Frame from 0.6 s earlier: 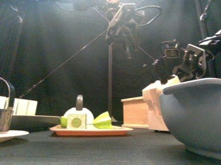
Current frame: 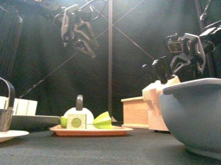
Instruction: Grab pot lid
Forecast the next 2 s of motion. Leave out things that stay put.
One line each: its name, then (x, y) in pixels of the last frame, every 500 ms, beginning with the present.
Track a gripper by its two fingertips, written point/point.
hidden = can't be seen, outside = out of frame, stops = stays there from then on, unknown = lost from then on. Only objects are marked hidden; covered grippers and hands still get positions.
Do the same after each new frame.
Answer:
left gripper: (94, 57)/(98, 47) (83, 52)/(84, 42) (77, 53)/(76, 43) (75, 55)/(74, 45) (74, 56)/(73, 46)
right gripper: (169, 75)/(173, 76) (179, 65)/(183, 65) (201, 77)/(206, 77) (207, 88)/(212, 87) (211, 95)/(216, 95)

